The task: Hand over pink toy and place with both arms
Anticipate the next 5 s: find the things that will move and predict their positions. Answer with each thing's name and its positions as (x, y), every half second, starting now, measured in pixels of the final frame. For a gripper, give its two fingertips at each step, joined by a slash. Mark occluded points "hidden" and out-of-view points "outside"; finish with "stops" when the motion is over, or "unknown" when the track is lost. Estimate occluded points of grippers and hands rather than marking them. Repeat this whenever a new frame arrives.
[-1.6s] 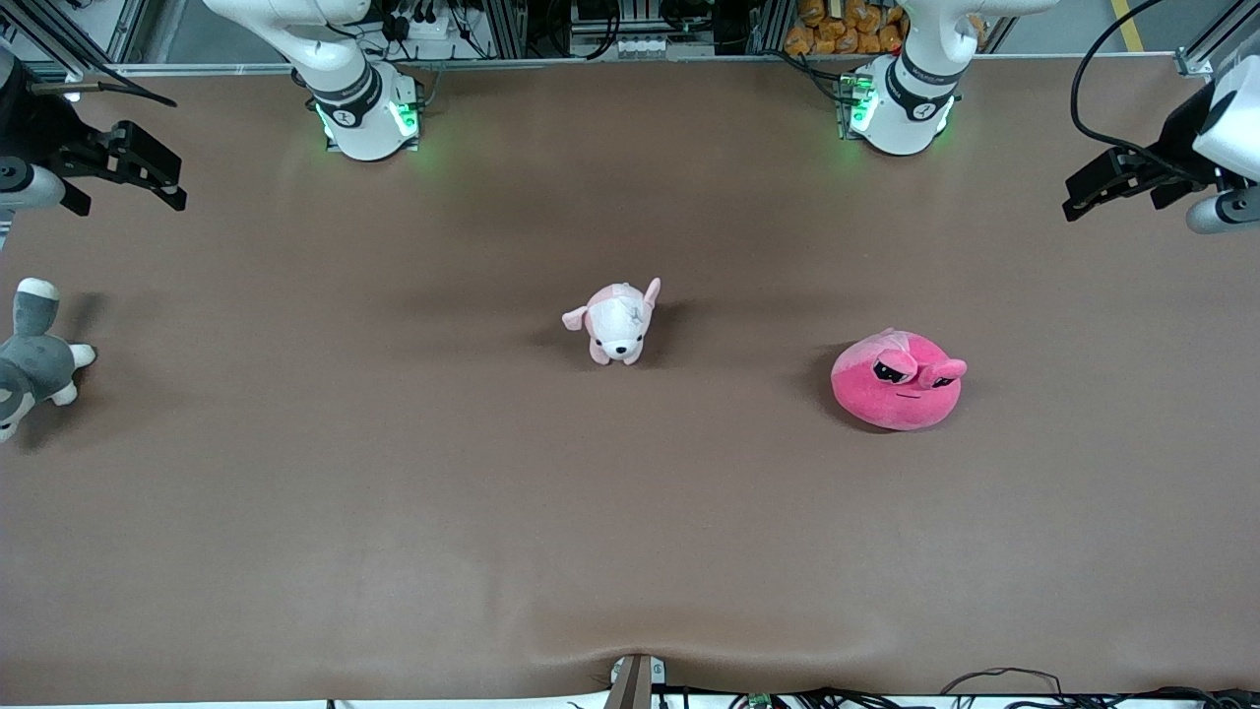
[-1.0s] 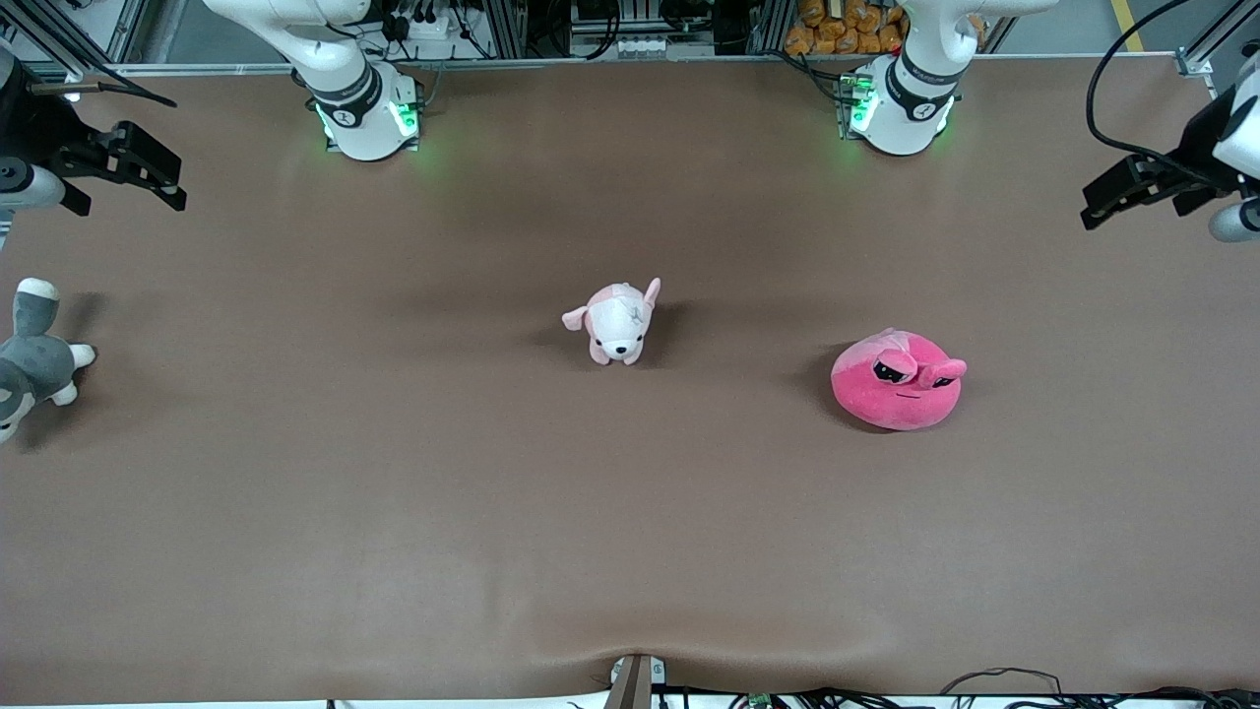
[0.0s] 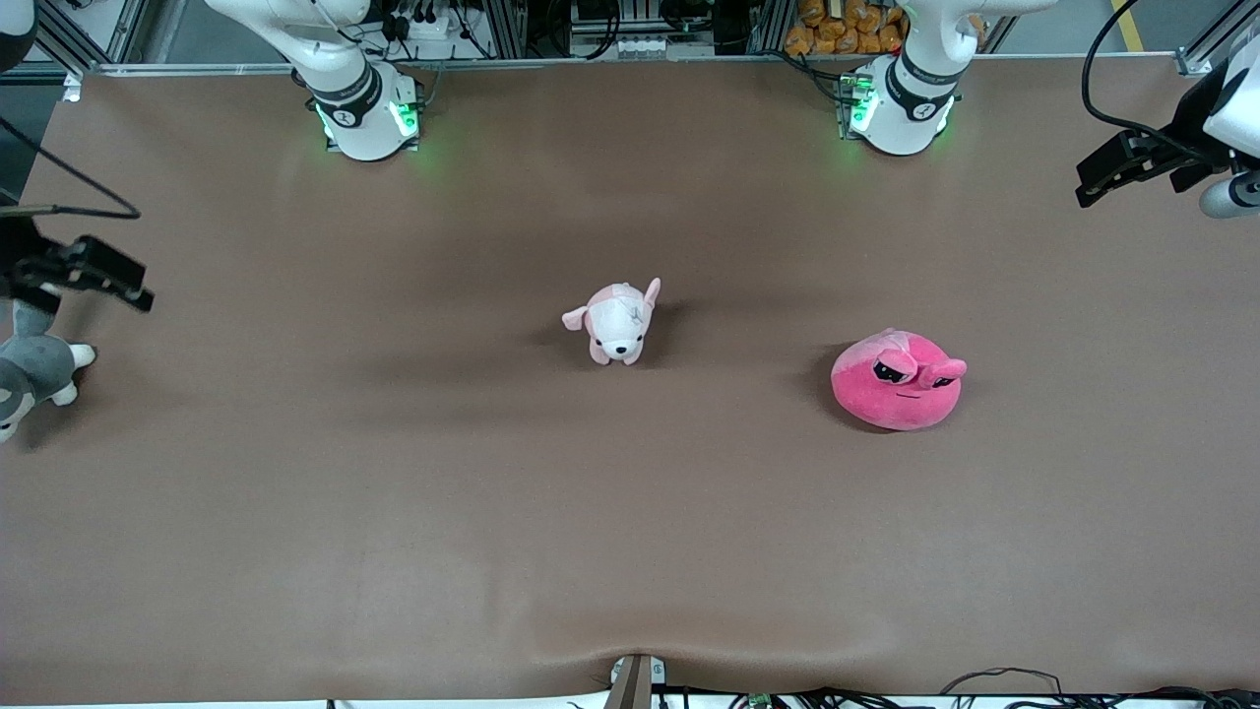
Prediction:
robot's left gripper: (1088, 204)/(1176, 187) (1082, 206)/(1169, 190) (1070, 214)/(1154, 196) (1054, 237)/(1131, 214) (1027, 270)/(1093, 241) (1015, 292)/(1072, 258) (1004, 329)/(1042, 287) (1008, 363)/(1026, 311) (989, 392)/(987, 333) (969, 399)/(960, 339) (956, 407)/(947, 353)
robot's right gripper: (59, 308)/(145, 305) (60, 353)/(145, 349) (79, 354)/(161, 344) (64, 353)/(147, 344) (82, 344)/(158, 350) (140, 303)/(203, 330) (226, 264)/(275, 313) (283, 239)/(314, 301) (326, 230)/(349, 298) stops

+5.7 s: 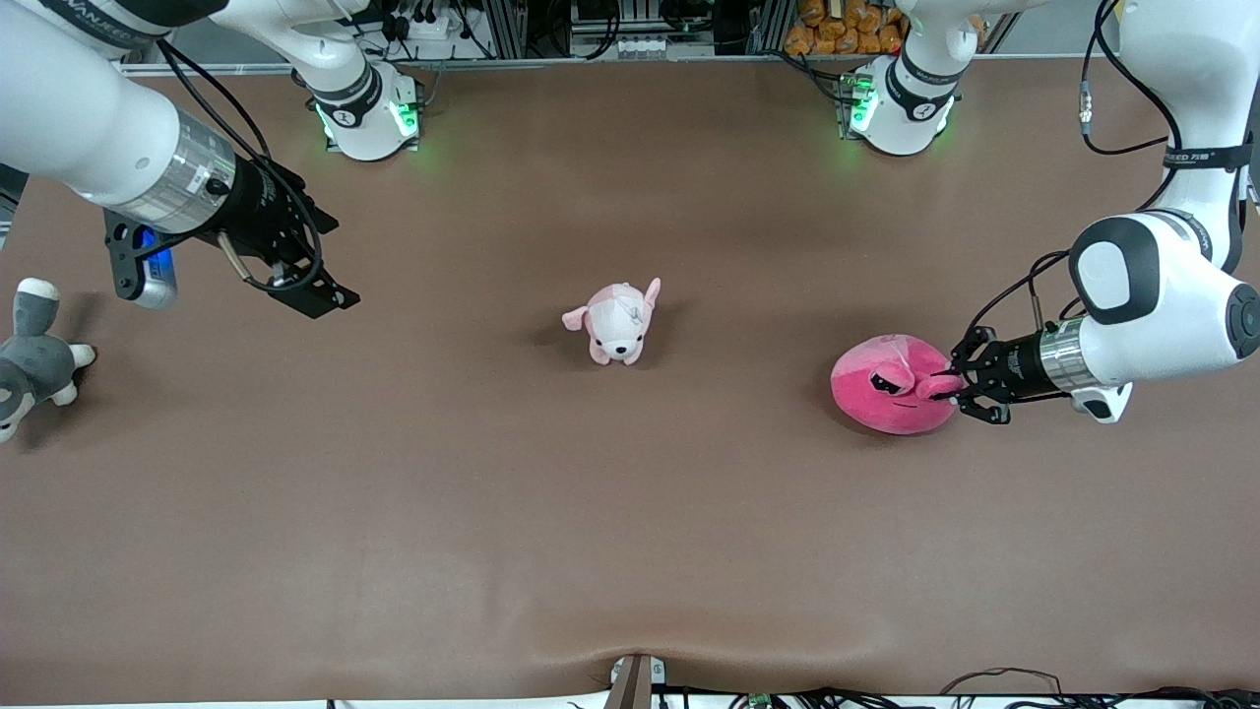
round bright pink plush toy: (896, 384) (883, 403) (840, 399) (732, 342) (641, 291) (601, 282) (593, 289) (562, 300) (511, 315) (460, 330) (374, 349)
robot's left gripper: (940, 395)/(936, 375) (918, 396)/(917, 389) (875, 392)/(873, 384) (766, 332)/(764, 323) (658, 265)/(658, 255) (592, 253)/(591, 244) (568, 250)/(566, 241) (569, 252)/(568, 243) (568, 254)/(567, 243) (588, 284)/(576, 220) (694, 325)/(684, 257)
robot's right gripper: (332, 230)/(352, 299) (332, 230)/(352, 299) (332, 229)/(352, 299) (398, 220)/(406, 293) (519, 229)/(512, 302) (551, 204)/(545, 275) (550, 205)/(546, 270) (541, 238)/(539, 256) (515, 259)/(514, 266) (449, 281)/(448, 288) (224, 279)/(225, 286)

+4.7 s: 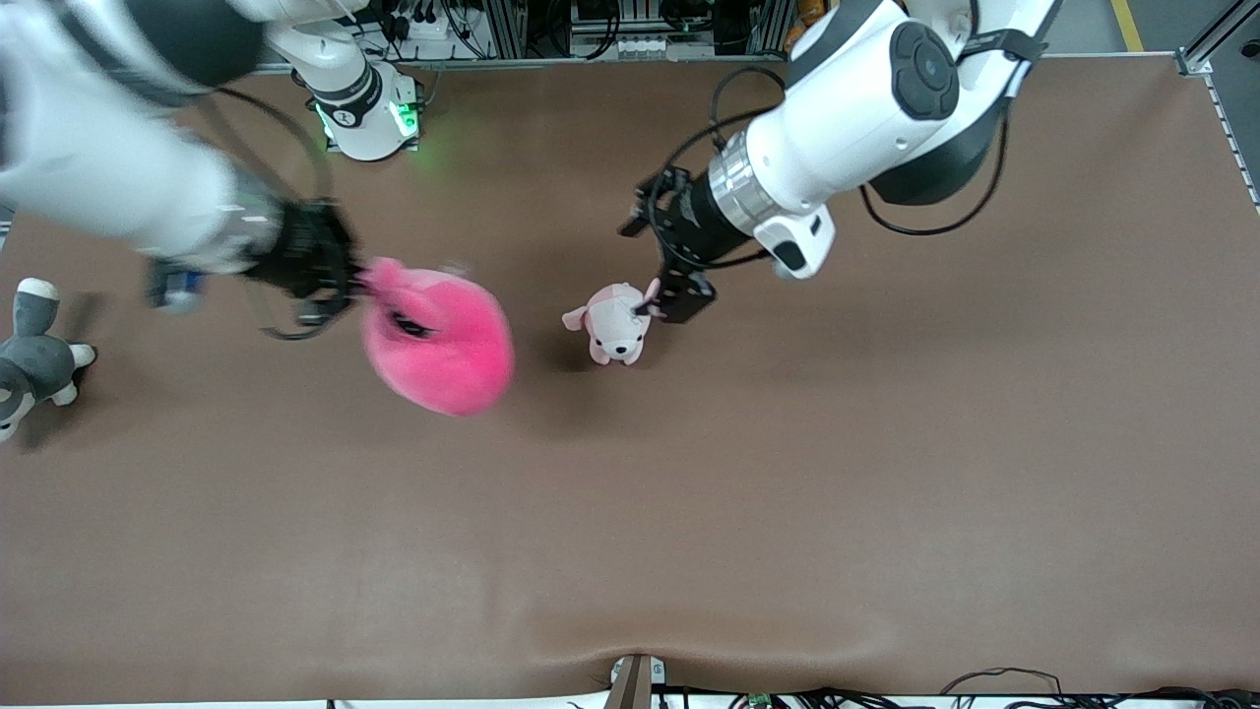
round bright pink plush toy: (437, 337) (324, 359) (258, 380) (262, 393) (260, 395) stops
robot's left gripper: (635, 307)/(621, 233) (731, 334)/(733, 269) (845, 362)/(880, 305) (951, 346)/(1016, 309) (1017, 285)/(1101, 265) (1078, 216)/(1163, 197) (1057, 184)/(1141, 168) (1055, 178)/(1138, 163) (1037, 179)/(1120, 166) (1046, 185)/(1131, 173) (1048, 198)/(1133, 188)
robot's right gripper: (377, 281)/(377, 288) (168, 299)/(171, 305) (204, 364)/(207, 368) (200, 371)/(204, 374) (152, 368)/(187, 392) (57, 281)/(120, 306) (19, 221)/(99, 223) (60, 212)/(143, 210) (31, 196)/(115, 190) (23, 192)/(109, 188) (22, 190)/(107, 188)

